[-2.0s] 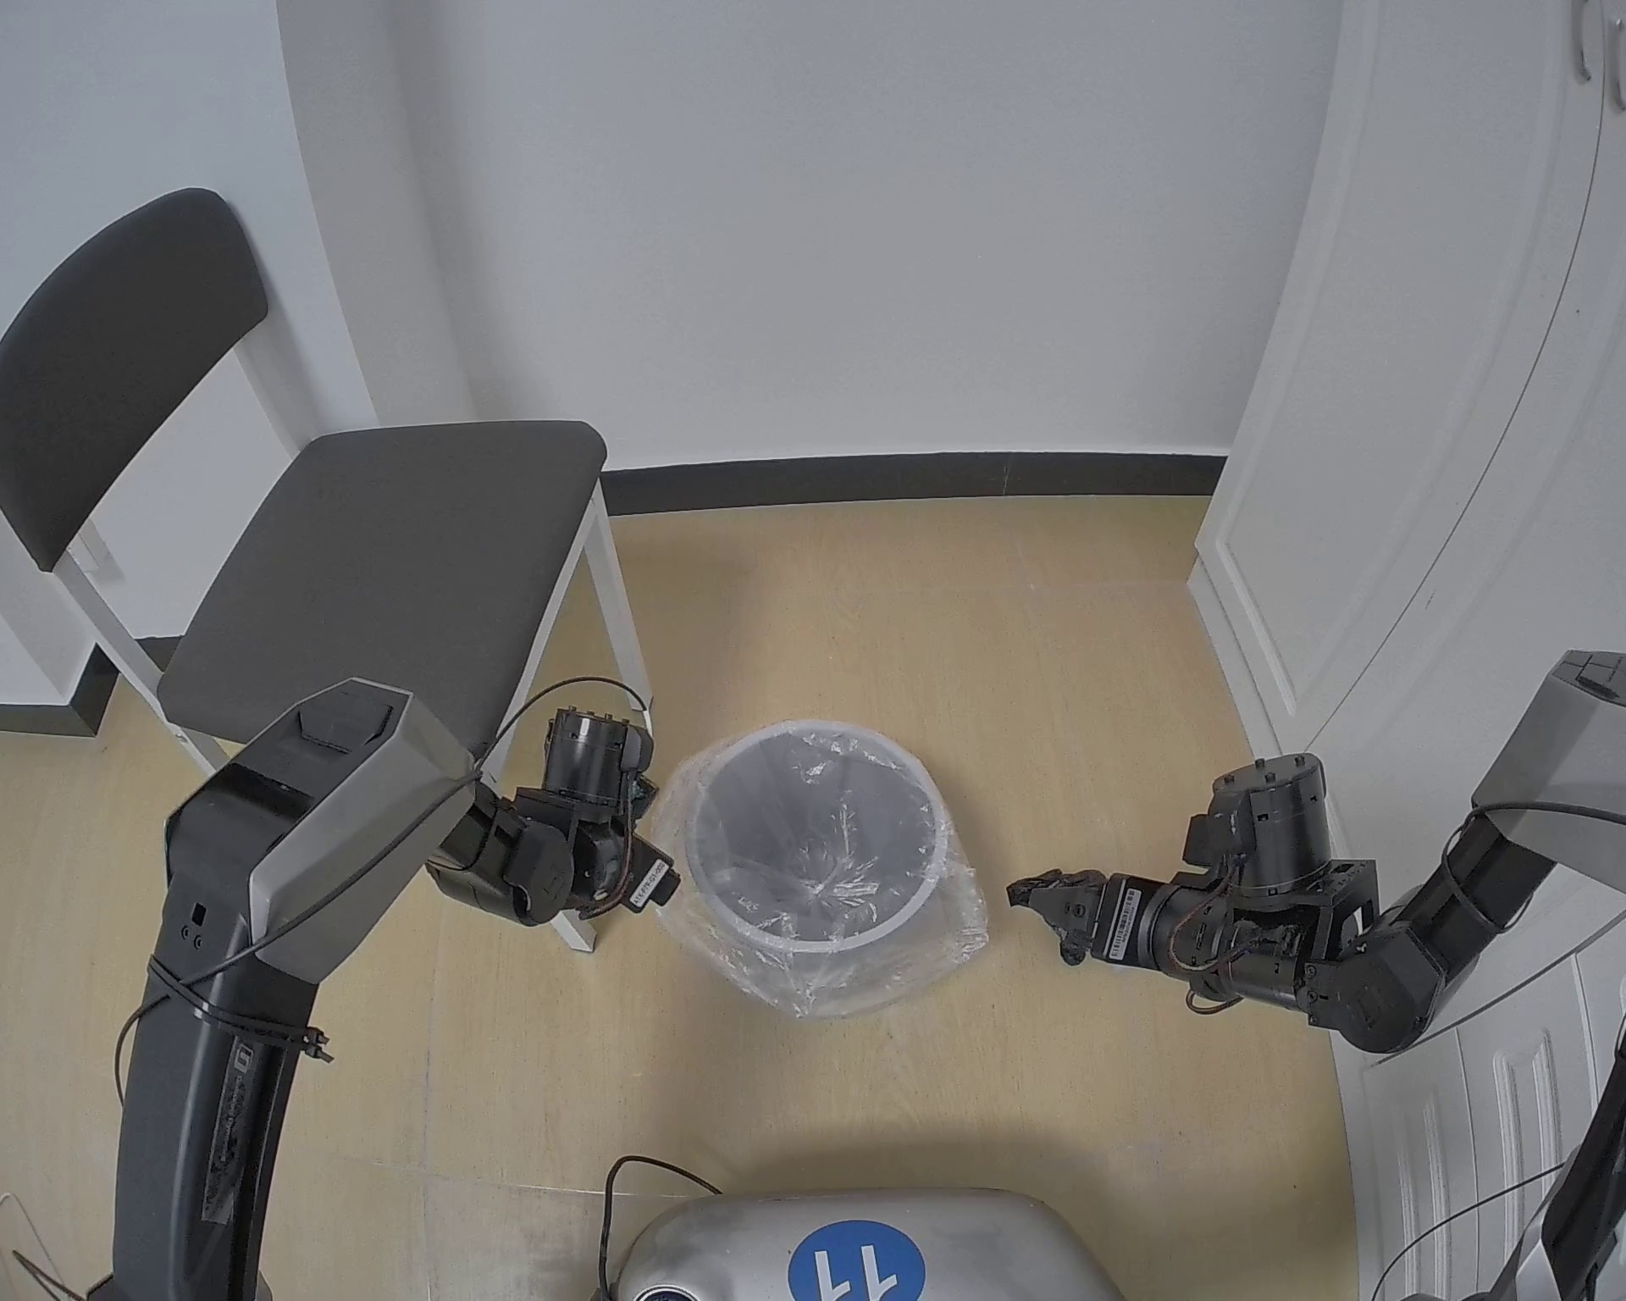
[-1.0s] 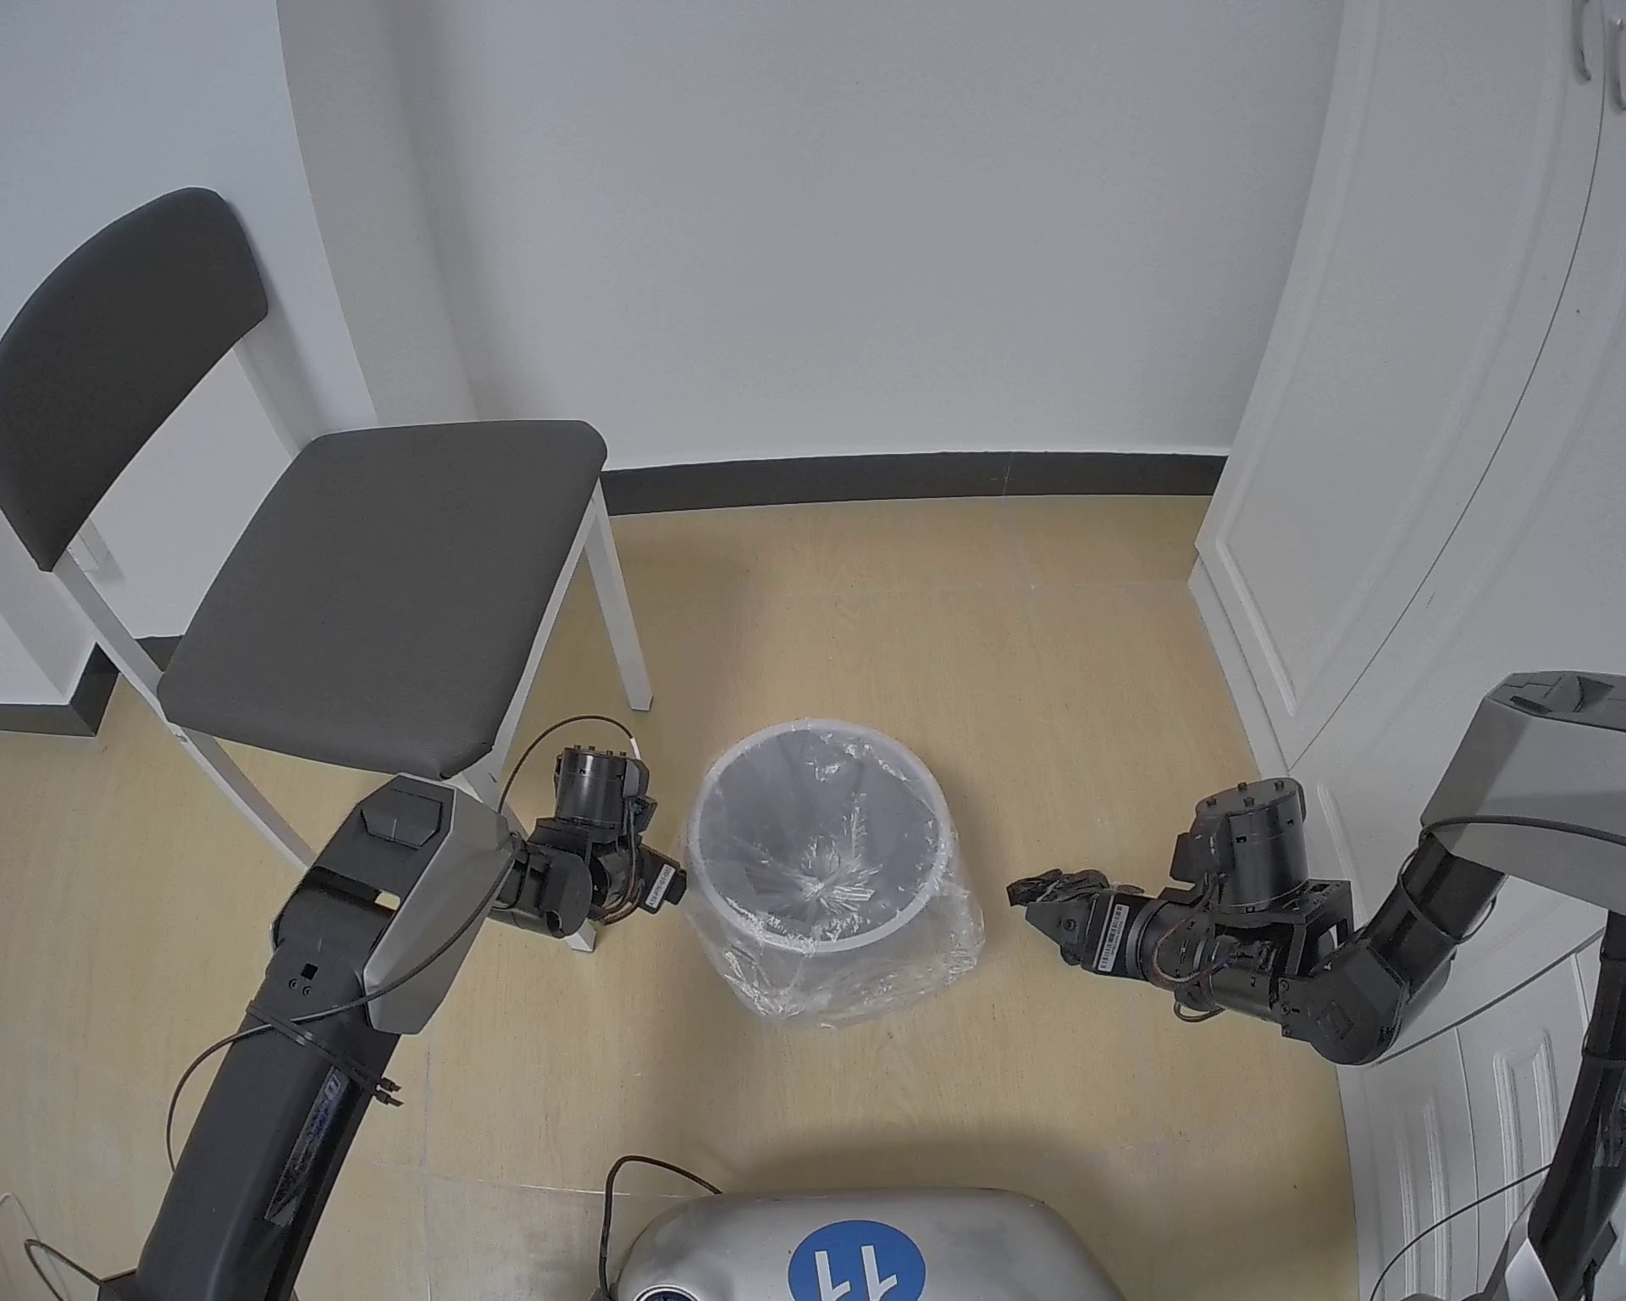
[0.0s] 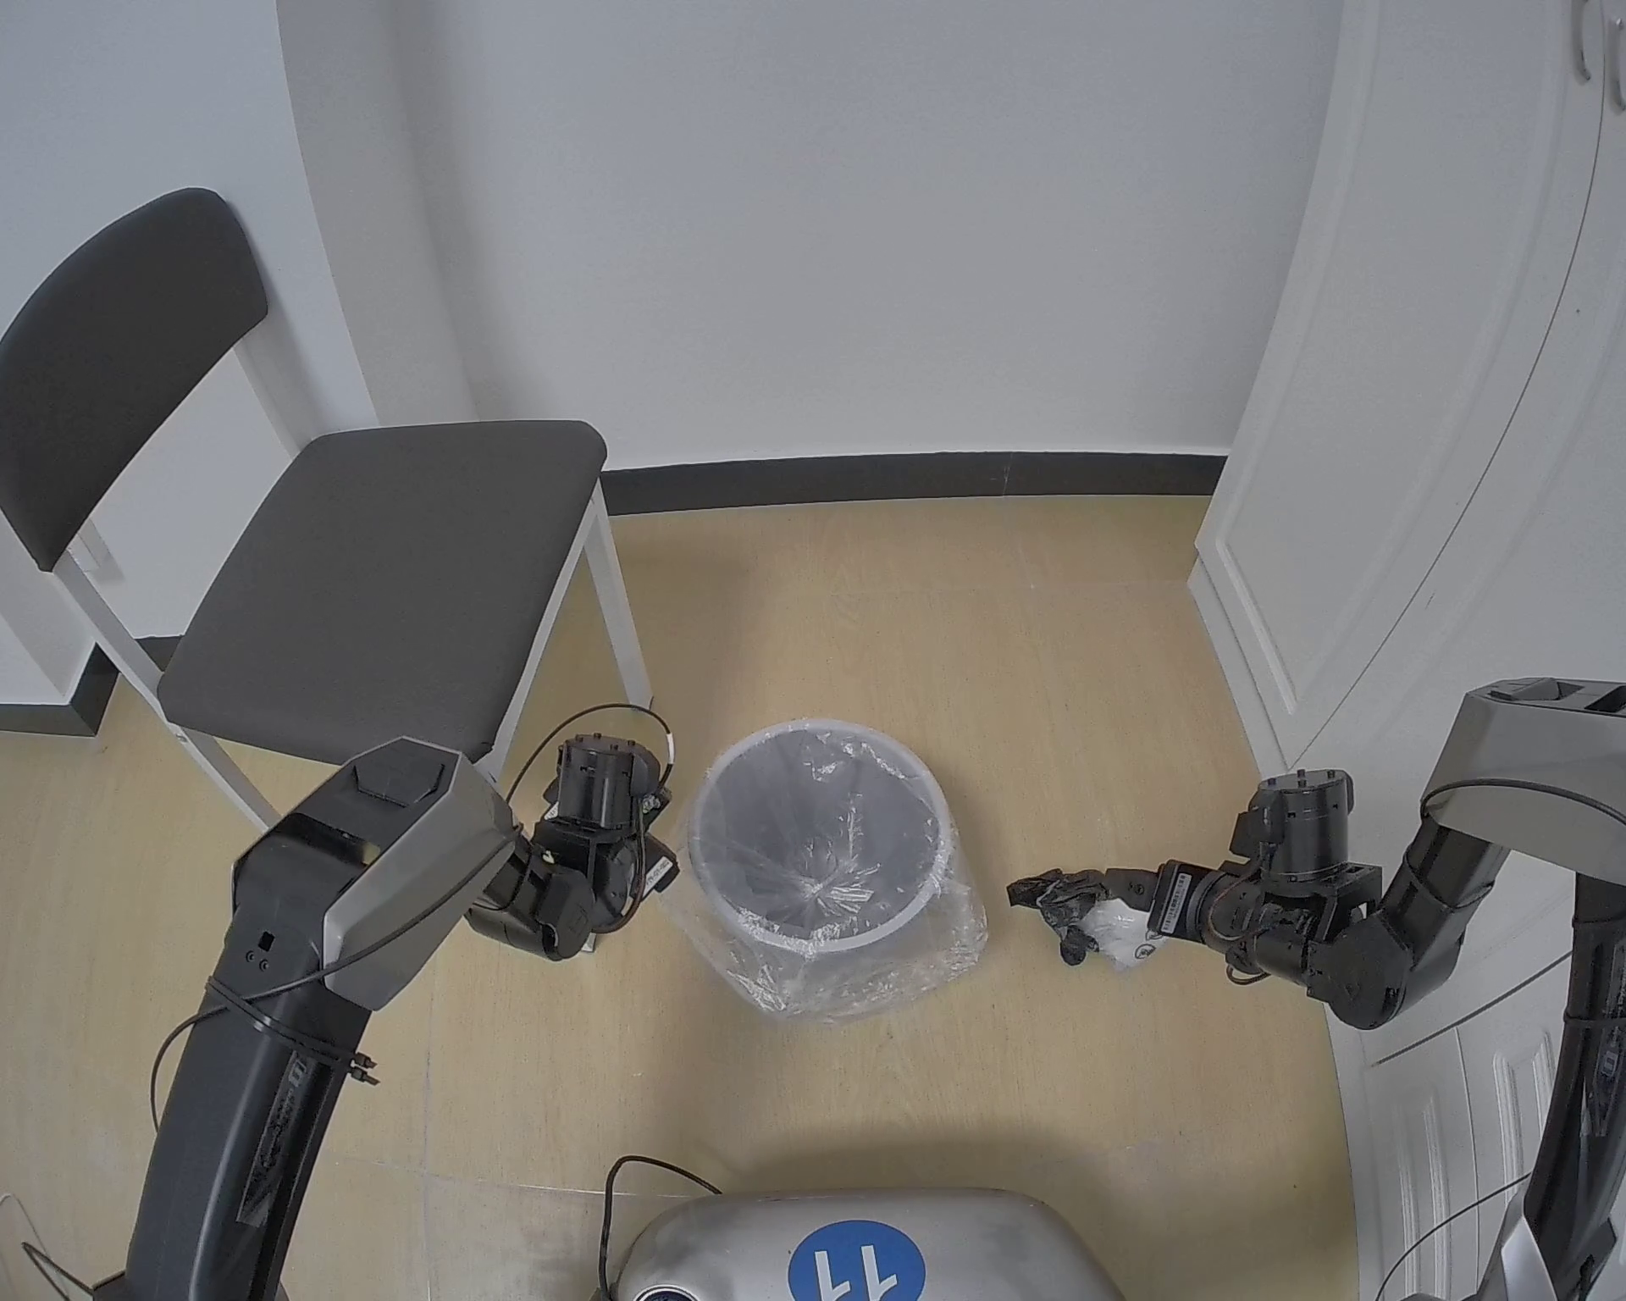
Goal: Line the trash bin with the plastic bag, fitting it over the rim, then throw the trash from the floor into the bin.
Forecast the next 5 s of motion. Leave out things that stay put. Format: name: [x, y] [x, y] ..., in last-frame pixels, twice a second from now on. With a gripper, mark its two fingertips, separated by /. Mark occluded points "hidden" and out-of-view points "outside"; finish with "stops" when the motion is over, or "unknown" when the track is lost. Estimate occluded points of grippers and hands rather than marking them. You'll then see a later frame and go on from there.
robot's left gripper: [575, 781]/[653, 846] [597, 714]/[682, 783] [635, 662]/[731, 728] [674, 514]/[788, 569] [556, 390]/[683, 430] [477, 379]/[604, 415] [462, 374]/[591, 407] [452, 382]/[581, 415] [431, 385]/[561, 416] [420, 398]/[548, 429] [412, 404]/[542, 433]
robot's right gripper: [1112, 876]/[1205, 897] [1121, 856]/[1212, 880] [1050, 797]/[1142, 823] [1009, 729]/[1096, 755] [999, 845]/[1085, 858] [989, 891]/[1073, 878] [942, 893]/[1029, 890] [941, 882]/[1029, 884] [957, 865]/[1042, 876] [963, 852]/[1046, 868] [966, 856]/[1050, 865]

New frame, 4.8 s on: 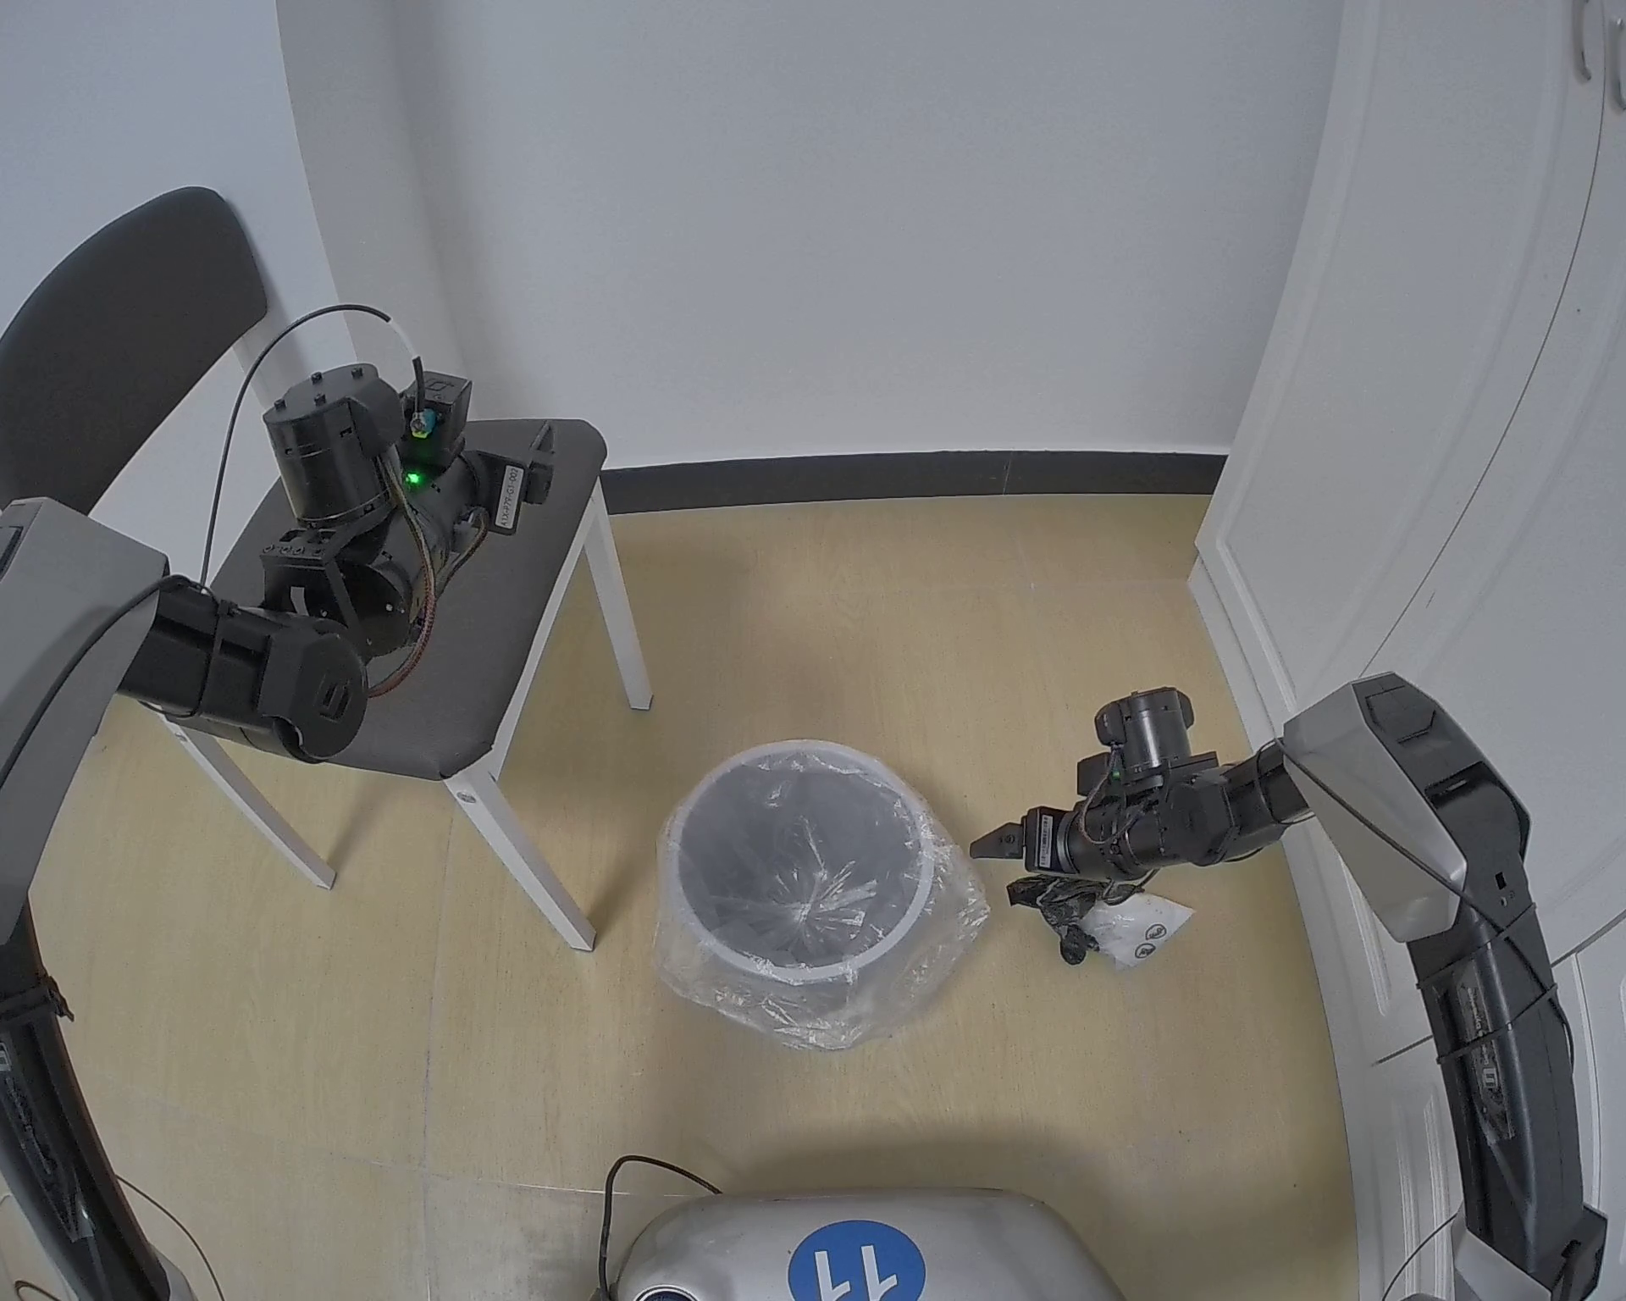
robot's left gripper: [413, 401]/[542, 431] [434, 384]/[571, 410] [507, 372]/[663, 389] [484, 399]/[640, 404] [476, 432]/[633, 439] [458, 423]/[619, 429] [417, 366]/[583, 362] [315, 259]/[486, 245] [150, 222]/[304, 163] [150, 257]/[302, 206] [159, 273]/[313, 228]
robot's right gripper: [974, 853]/[1057, 865] [959, 854]/[1043, 863] [951, 871]/[1034, 879] [949, 849]/[1030, 864] [984, 826]/[1069, 849] [1066, 772]/[1151, 792] [1119, 708]/[1203, 734] [1134, 687]/[1221, 710] [1152, 641]/[1243, 663] [1174, 609]/[1273, 607] [1171, 624]/[1269, 621]

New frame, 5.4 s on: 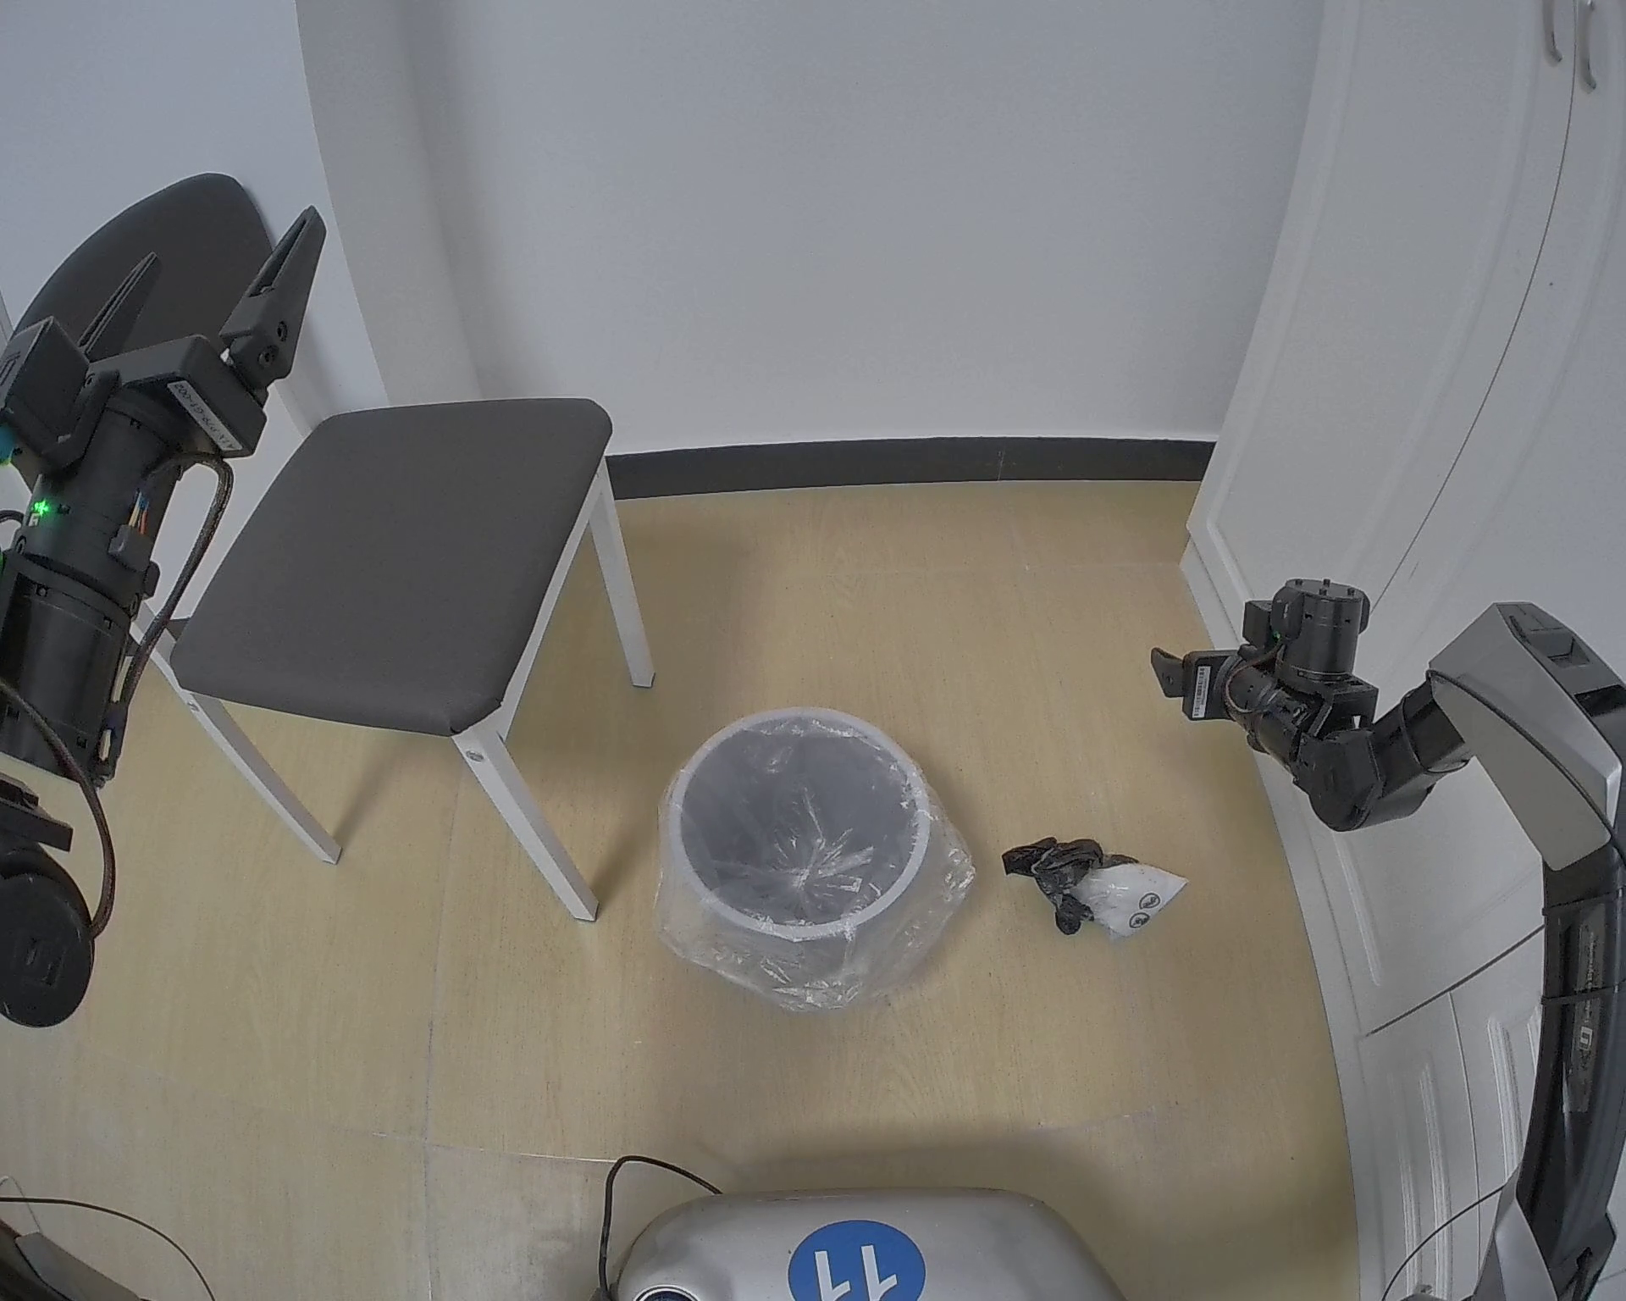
gray trash bin: [798, 833] [798, 833] [798, 833] [798, 833] [800, 870] [800, 890] [801, 901] [802, 913] stops
clear plastic bag: [808, 859] [808, 859] [808, 859] [808, 859] [810, 893] [812, 913] [813, 924] [813, 934] stops
crumpled black and white trash: [1095, 884] [1095, 884] [1095, 884] [1095, 884] [1100, 915] [1104, 934] [1106, 943] [1107, 951] [1107, 958] [1106, 960] [1105, 943]
robot's left gripper: [154, 269]/[306, 223] [172, 290]/[327, 252] [228, 343]/[387, 324] [277, 389]/[445, 398] [300, 413]/[475, 445] [277, 388]/[456, 422] [305, 389]/[493, 433] [326, 419]/[513, 470] [334, 428]/[520, 483] [335, 428]/[522, 483] [343, 435]/[530, 493]
robot's right gripper: [1159, 654]/[1254, 650] [1135, 760]/[1222, 769] [1104, 838]/[1186, 846] [1087, 847]/[1166, 849] [1084, 870]/[1163, 868] [1094, 879]/[1173, 878] [1085, 892]/[1164, 890] [1060, 936]/[1140, 927] [1040, 945]/[1115, 928] [1077, 955]/[1090, 952] [1086, 921]/[1090, 920]

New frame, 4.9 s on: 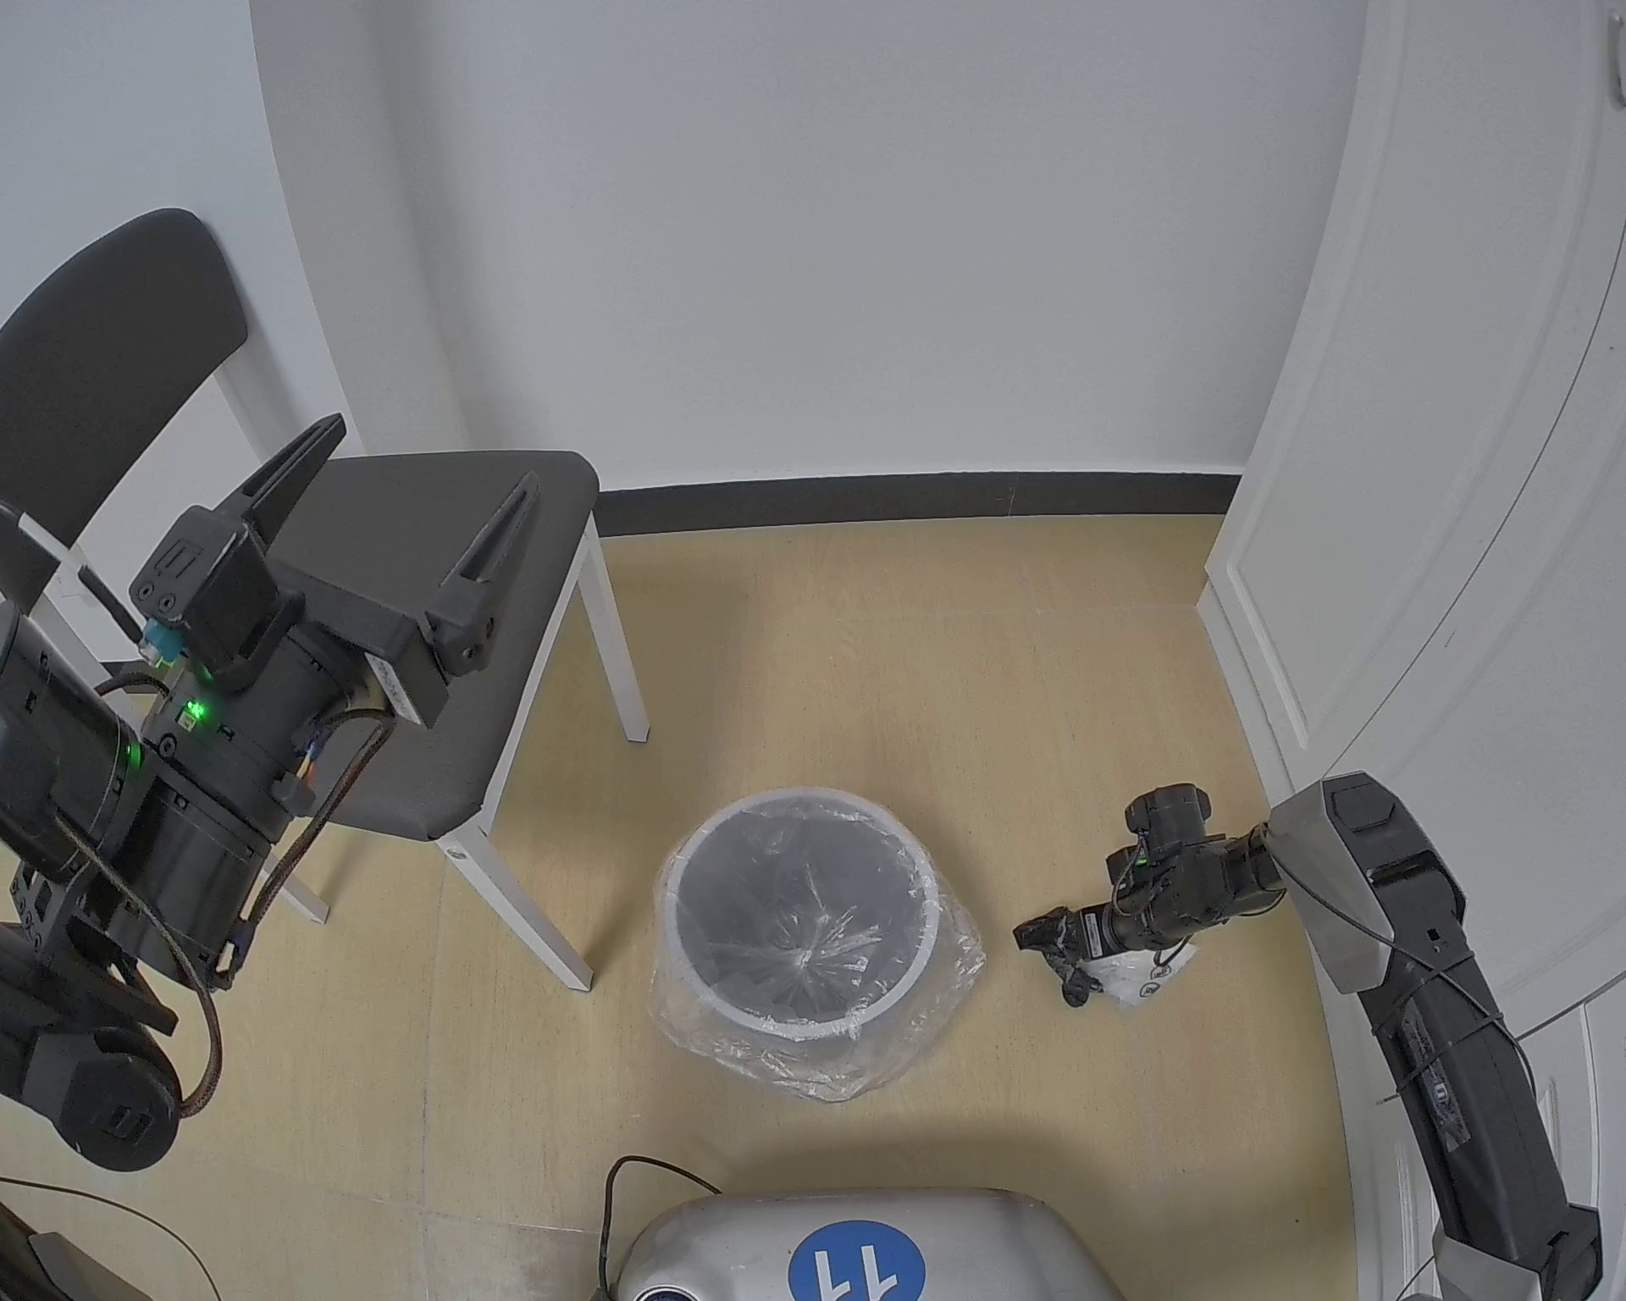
gray trash bin: [803, 922] [803, 922] [802, 918] [800, 894] stops
clear plastic bag: [813, 943] [813, 943] [813, 938] [813, 917] [812, 913] stops
crumpled black and white trash: [1108, 958] [1092, 882] [1065, 797] [991, 676] [907, 745] [824, 814] [758, 869] [761, 867] [767, 868] [774, 870] [783, 869]
robot's left gripper: [338, 430]/[525, 486] [350, 441]/[539, 503] [341, 432]/[531, 493] [282, 362]/[479, 409] [233, 323]/[429, 361] [218, 314]/[413, 349] [214, 313]/[409, 348] [217, 315]/[412, 351] [216, 316]/[411, 351] [219, 322]/[416, 364] [220, 324]/[417, 368]
robot's right gripper: [1085, 940]/[1089, 939] [1086, 864]/[1090, 864] [1099, 762]/[1103, 763] [1020, 622]/[1024, 623] [833, 686]/[838, 688] [768, 777]/[773, 777] [762, 835]/[766, 836] [770, 847]/[775, 847] [768, 800]/[773, 800] [779, 835]/[784, 835] [792, 846]/[797, 846]

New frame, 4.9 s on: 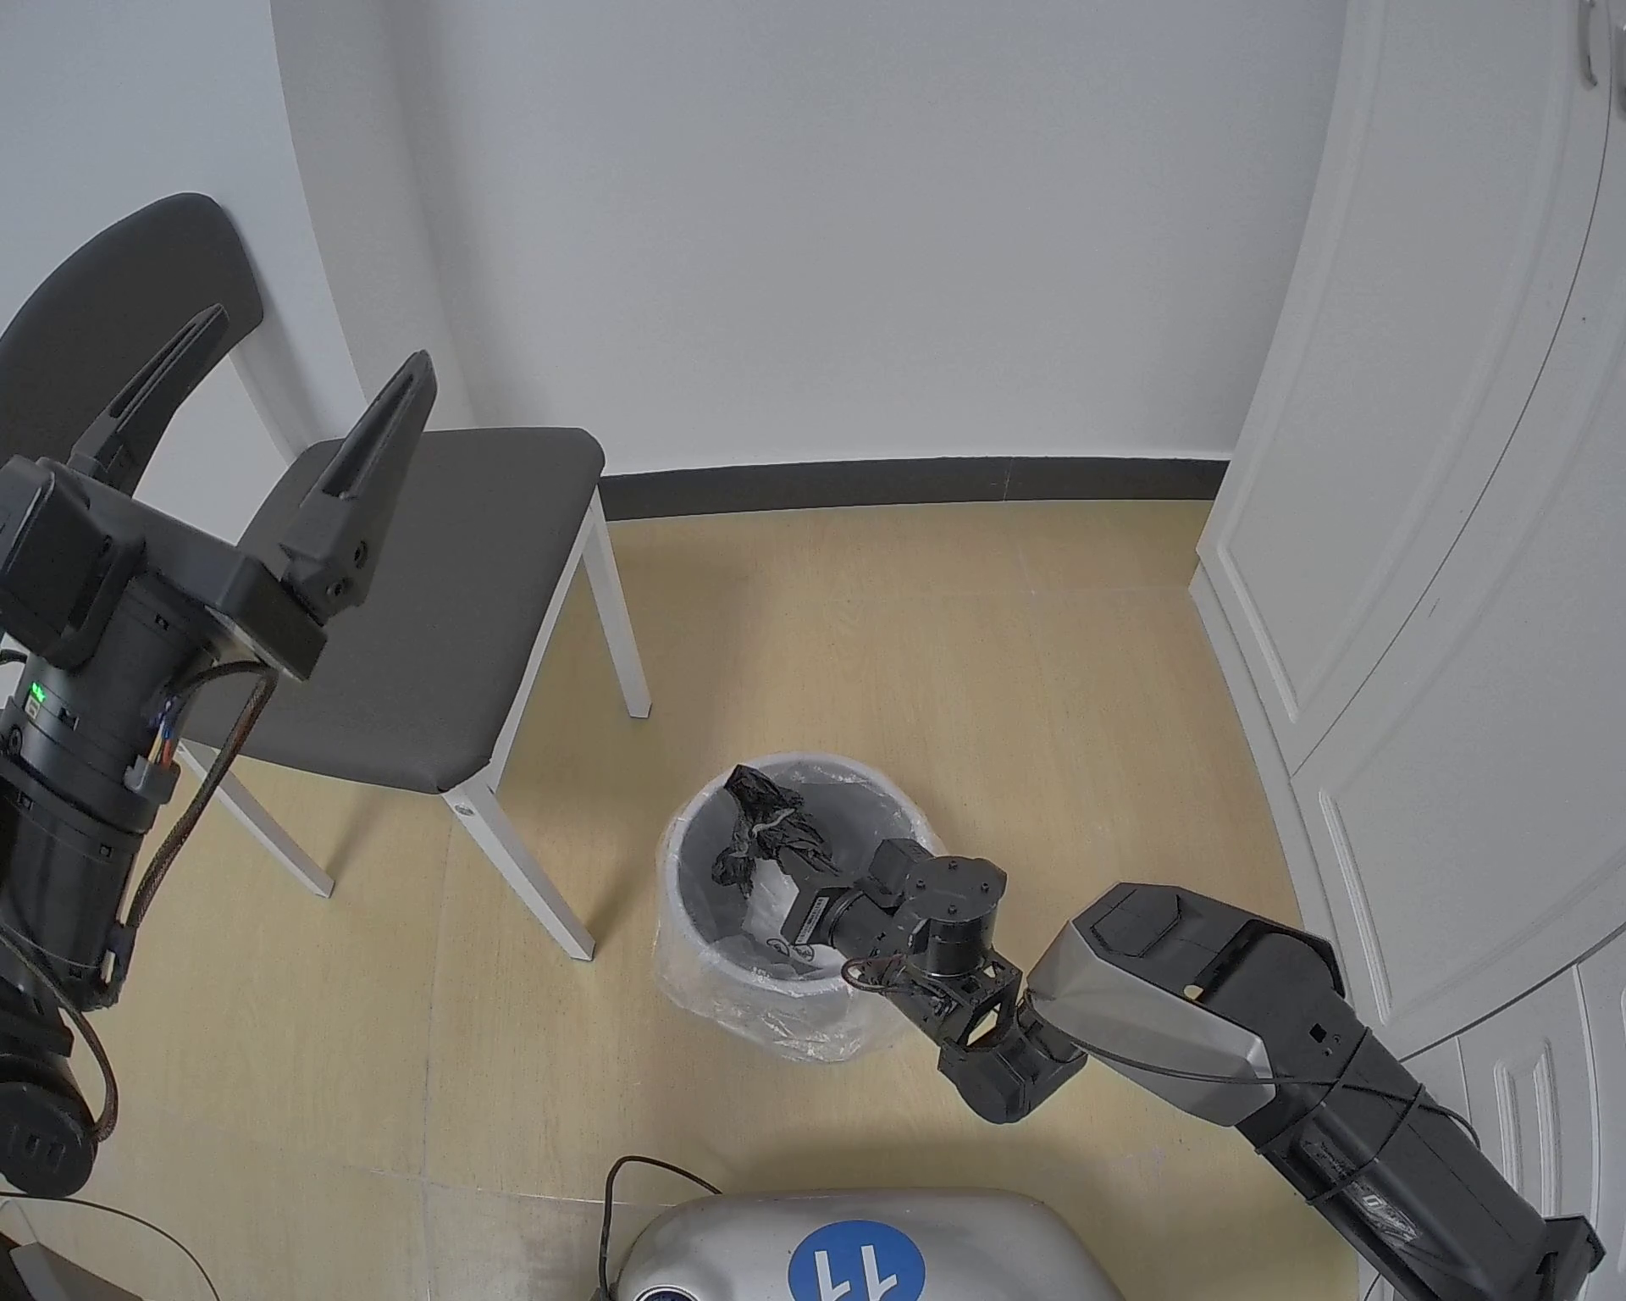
crumpled black and white trash: [780, 872] [798, 868] [818, 866] [804, 868] [794, 876] stops
robot's left gripper: [219, 323]/[416, 366] [213, 325]/[406, 366] [214, 327]/[408, 370] [214, 327]/[408, 369] [208, 322]/[403, 363] [208, 322]/[402, 363] [181, 299]/[368, 324] [173, 216]/[344, 187] [219, 499]/[351, 495] [179, 642]/[299, 633] [119, 629]/[239, 609]
robot's right gripper: [785, 848]/[790, 848] [777, 841]/[823, 843] [751, 846]/[841, 850] [723, 878]/[827, 839] [714, 898]/[822, 843] [711, 891]/[821, 836] [785, 810]/[901, 763] [991, 686]/[1107, 684] [1160, 662]/[1276, 684] [1233, 560]/[1348, 607] [1487, 475]/[1575, 558]

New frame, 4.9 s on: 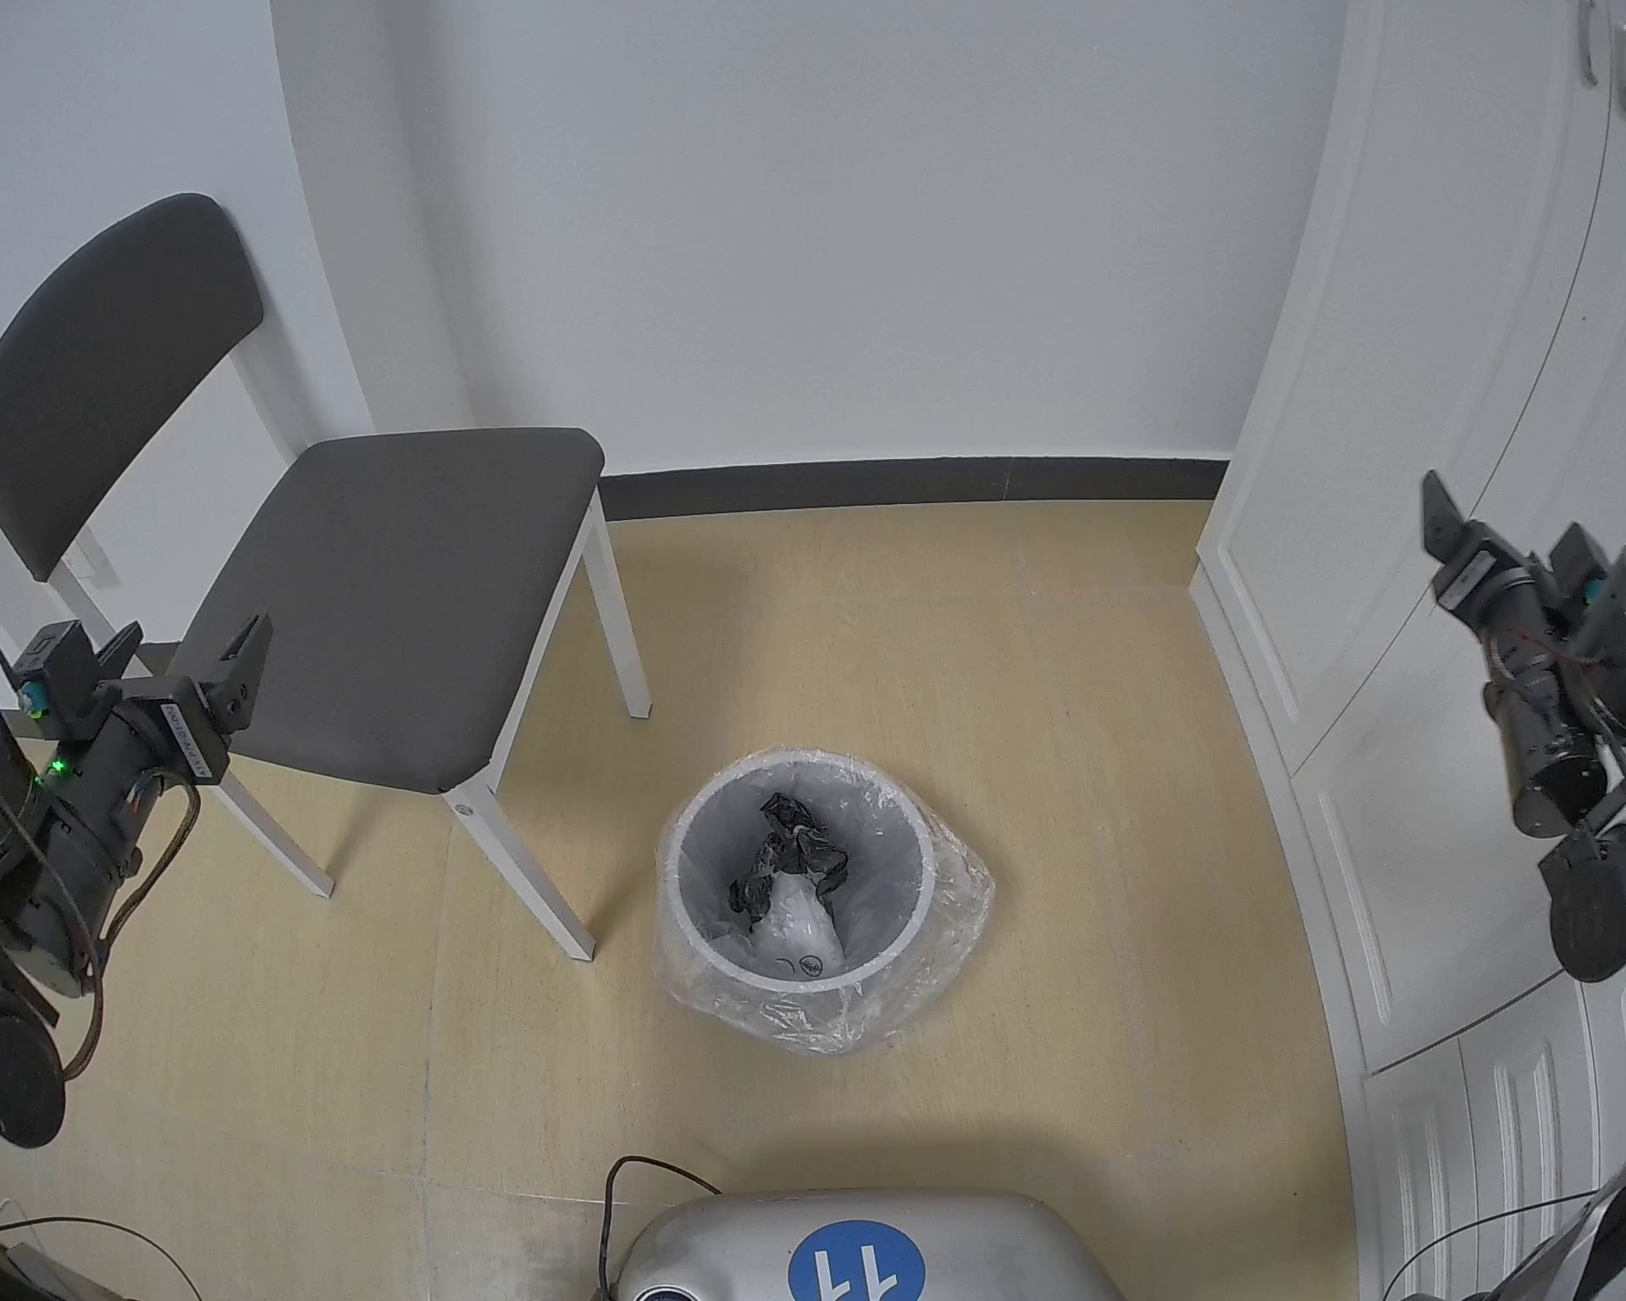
robot's left gripper: [136, 633]/[257, 617] [31, 697]/[139, 677] outside/[66, 772] outside outside outside outside/[6, 1012] [72, 1084]/[187, 1142] [68, 1070]/[190, 1139] [15, 1056]/[140, 1108] [37, 1068]/[151, 1118]
robot's right gripper: [1435, 478]/[1529, 556] outside outside outside outside outside outside outside [1597, 1033]/outside [1562, 1060]/outside [1573, 1049]/outside

